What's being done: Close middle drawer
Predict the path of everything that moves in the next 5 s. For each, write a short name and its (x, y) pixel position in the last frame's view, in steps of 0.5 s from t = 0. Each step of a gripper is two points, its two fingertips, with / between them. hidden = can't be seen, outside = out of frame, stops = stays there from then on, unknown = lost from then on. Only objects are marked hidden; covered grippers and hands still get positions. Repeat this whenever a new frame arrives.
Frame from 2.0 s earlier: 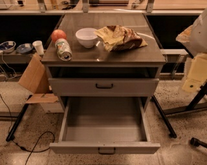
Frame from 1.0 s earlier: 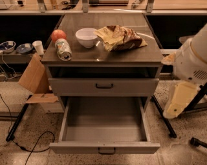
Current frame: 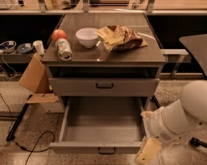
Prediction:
robot gripper: (137, 162)/(141, 114) (133, 164)/(138, 120) (128, 164)/(135, 127) (132, 164)/(140, 134) (135, 164)/(144, 141) (138, 164)/(148, 148) (140, 164)/(149, 152) (139, 162)/(147, 152) (137, 159)/(145, 149) (138, 157)/(145, 148) (141, 155)/(147, 148)

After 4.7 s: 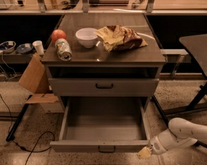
gray drawer with black handle: (105, 124) (105, 123) (105, 123) (105, 123) (105, 122) (105, 120) (105, 118) (105, 116) (105, 114) (105, 113) (104, 111)
robot gripper: (138, 156)/(145, 148) (142, 155)/(148, 148) (145, 153)/(150, 147) (147, 151)/(151, 147) (150, 150)/(153, 146) (144, 145)/(147, 142) (138, 141)/(142, 137) (137, 138)/(140, 136) (133, 136)/(137, 133) (131, 131)/(134, 129) (128, 128)/(131, 125)

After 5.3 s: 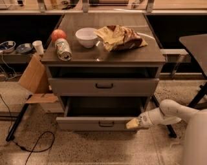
gray drawer with black handle: (104, 110) (105, 109) (105, 107) (105, 106) (105, 106) (105, 106) (105, 105) (105, 104) (104, 104) stops
robot gripper: (126, 126)/(130, 123) (126, 122)/(130, 120) (126, 119)/(129, 116) (127, 116)/(130, 114) (132, 117)/(135, 114) (136, 118)/(139, 115) (138, 117)/(141, 114) (137, 115)/(139, 112) (135, 112)/(137, 110) (132, 111)/(135, 108) (132, 111)/(134, 108)

